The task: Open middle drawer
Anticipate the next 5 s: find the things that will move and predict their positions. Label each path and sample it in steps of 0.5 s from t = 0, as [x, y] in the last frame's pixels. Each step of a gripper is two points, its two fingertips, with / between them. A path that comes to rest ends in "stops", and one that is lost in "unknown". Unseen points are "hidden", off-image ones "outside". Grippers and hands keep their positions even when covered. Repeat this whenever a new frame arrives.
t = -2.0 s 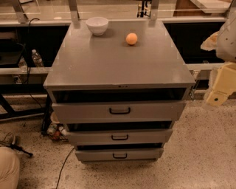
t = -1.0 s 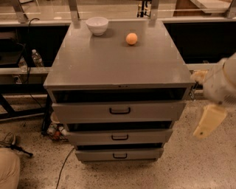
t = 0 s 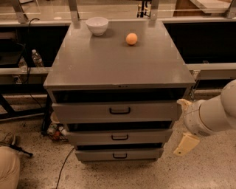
robot gripper: [177, 102]/[174, 153] [176, 107]/[173, 157] [174, 121]/[171, 168] [168, 127]/[165, 169] [164, 130]/[161, 169] [158, 129]/[156, 167] [152, 127]/[151, 164] [146, 124]/[146, 160] [142, 122]/[142, 156] [142, 127]/[140, 151] [142, 132]/[141, 147]

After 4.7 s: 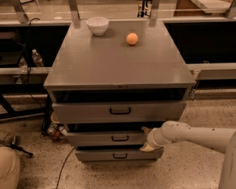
grey drawer with black handle: [119, 135] [119, 138] [120, 139] [120, 139] [120, 140] [120, 141] [120, 142] [120, 145] [120, 146] [120, 148] [120, 150]
robot gripper: [142, 128]/[140, 149] [142, 133]/[142, 145] [143, 136]/[143, 145] [143, 137]/[143, 146] [143, 138]/[143, 147] [144, 140]/[143, 149] [144, 144]/[143, 152] [144, 148]/[144, 157] [145, 151]/[145, 160] [145, 154]/[145, 163] [146, 158]/[146, 168]

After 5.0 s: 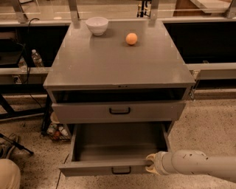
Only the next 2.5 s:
grey drawer with black handle: [120, 150] [120, 153] [120, 155] stops
robot gripper: [146, 158]/[146, 168] [147, 164]/[146, 174] [148, 169]/[147, 178] [149, 171]/[147, 182] [150, 166]/[150, 188] [155, 157]/[155, 188]

